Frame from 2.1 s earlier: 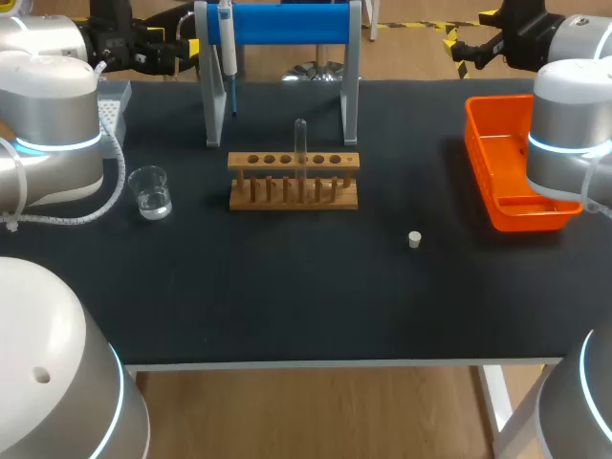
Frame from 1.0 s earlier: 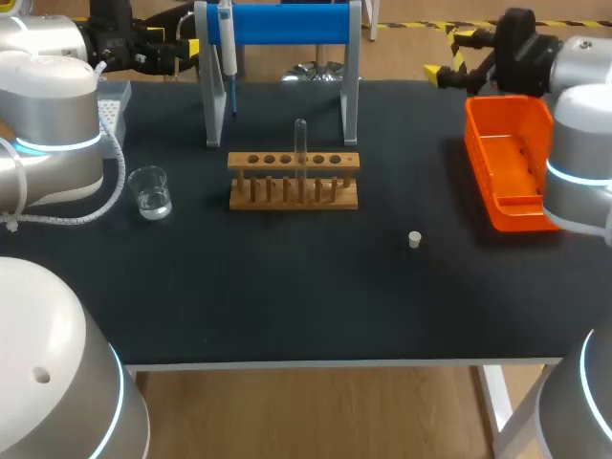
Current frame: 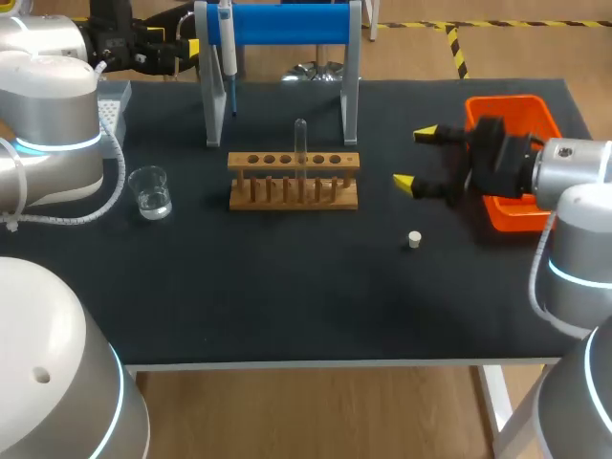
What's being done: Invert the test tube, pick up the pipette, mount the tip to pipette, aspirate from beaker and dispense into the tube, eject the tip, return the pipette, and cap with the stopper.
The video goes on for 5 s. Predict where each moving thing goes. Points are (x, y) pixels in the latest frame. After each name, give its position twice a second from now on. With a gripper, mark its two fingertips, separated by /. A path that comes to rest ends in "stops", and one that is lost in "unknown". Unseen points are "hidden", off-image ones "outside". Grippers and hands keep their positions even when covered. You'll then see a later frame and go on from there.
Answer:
robot's left gripper: (166, 31)/(197, 42) (166, 31)/(197, 42) (197, 64)/(228, 85) (224, 115)/(252, 145) (225, 121)/(253, 153) stops
robot's right gripper: (392, 176)/(409, 138) (392, 178)/(409, 139) (392, 178)/(409, 139) (392, 178)/(409, 139) (392, 178)/(409, 139) (381, 170)/(396, 132) (353, 146)/(355, 107) (326, 144)/(323, 109) (311, 152)/(305, 120) (301, 151)/(295, 120) (291, 152)/(288, 127)

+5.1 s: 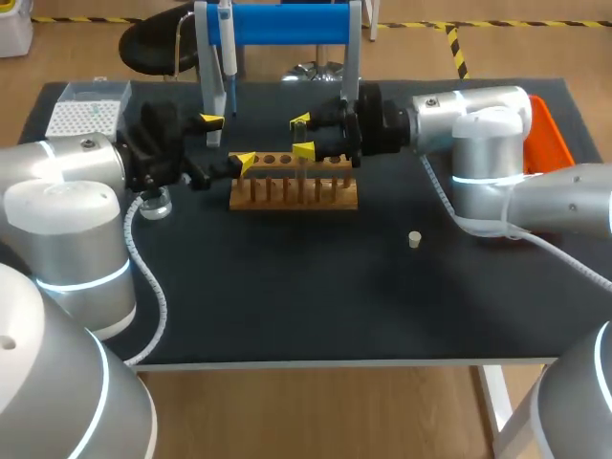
clear glass test tube: (300, 158) (300, 158) (301, 157) (300, 151) (301, 143) (303, 136) (313, 134) (333, 145) (338, 145) (342, 146) (345, 149)
robot's right gripper: (290, 150)/(288, 129) (286, 148)/(284, 135) (286, 144)/(285, 137) (286, 137)/(284, 130) (284, 129)/(283, 122) (287, 119)/(286, 111) (298, 114)/(297, 106) (321, 126)/(320, 118) (323, 127)/(322, 119) (325, 118)/(325, 115) (326, 116)/(327, 118)

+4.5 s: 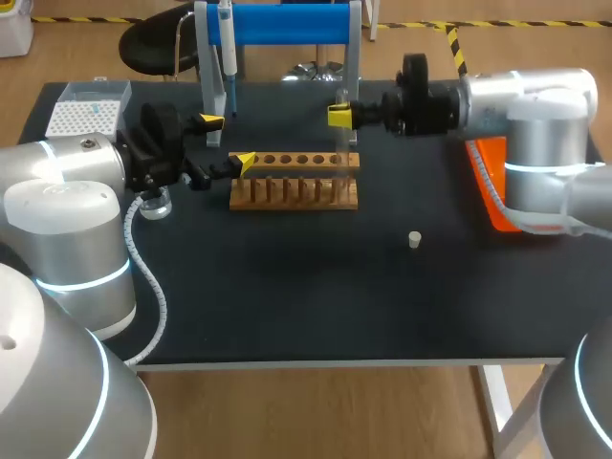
robot's left gripper: (225, 121)/(253, 153) (225, 121)/(253, 153) (225, 121)/(253, 153) (225, 121)/(253, 153) (225, 121)/(253, 153) (225, 121)/(253, 153) (230, 116)/(257, 150) (243, 115)/(264, 165) (251, 121)/(266, 174) (285, 132)/(290, 178) (316, 150)/(314, 191)
robot's right gripper: (325, 118)/(325, 115) (326, 116)/(327, 118) (327, 118)/(327, 125) (329, 121)/(329, 129) stops

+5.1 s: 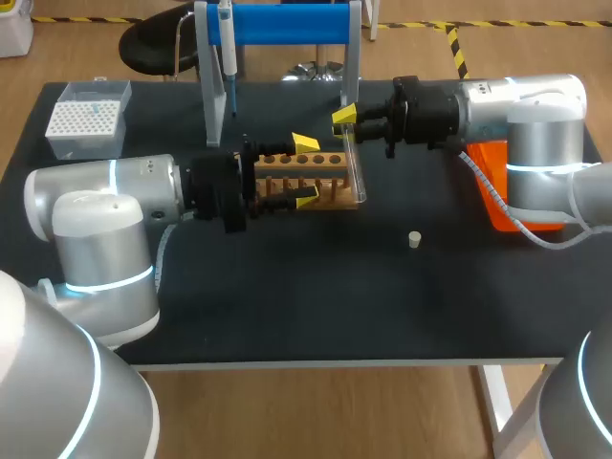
robot's left gripper: (319, 151)/(318, 192) (346, 155)/(342, 195) (361, 153)/(356, 190) (368, 158)/(363, 191) (370, 164)/(366, 184) (373, 168)/(369, 186) (372, 168)/(369, 184) stops
robot's right gripper: (330, 122)/(330, 130) (330, 122)/(330, 130) (330, 122)/(330, 130) (330, 121)/(330, 130) (330, 121)/(330, 130) (330, 121)/(330, 130) (330, 121)/(330, 130) (330, 120)/(330, 129) (330, 107)/(330, 143) (340, 95)/(337, 131) (407, 115)/(401, 130)

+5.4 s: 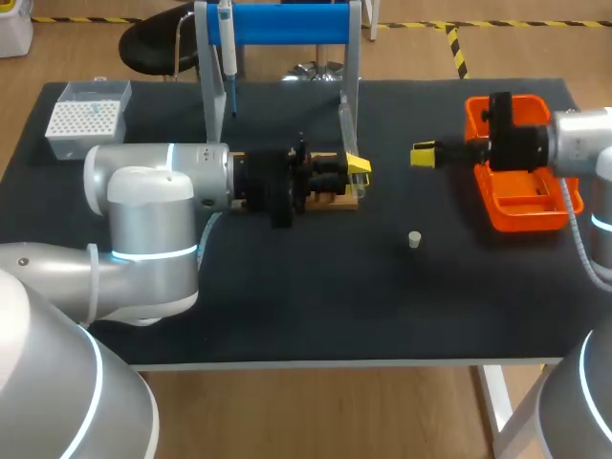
clear glass test tube: (351, 150) (351, 150) (347, 149) (344, 148) (340, 146) (332, 138) (316, 116) (309, 109) stops
robot's left gripper: (370, 173)/(369, 181) (370, 173)/(369, 181) (370, 173)/(369, 181) (370, 173)/(369, 181) (358, 152)/(357, 163) (349, 137)/(349, 149) (331, 101)/(331, 112) (325, 76)/(326, 84) (317, 83)/(319, 91) stops
robot's right gripper: (407, 158)/(409, 151) (388, 182)/(401, 155) (370, 185)/(388, 156) (360, 184)/(378, 155) (360, 185)/(378, 155) (360, 185)/(378, 155) (360, 185)/(378, 155) (360, 185)/(378, 155) (360, 185)/(378, 155) (360, 185)/(378, 155) (349, 183)/(369, 154)

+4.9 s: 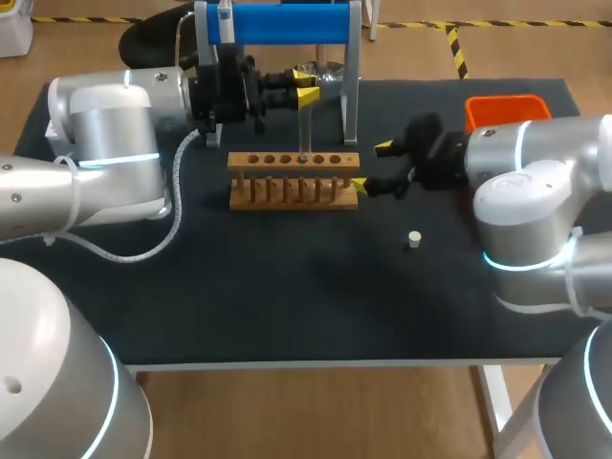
robot's right gripper: (352, 183)/(372, 154) (334, 185)/(355, 155) (322, 186)/(345, 156) stops

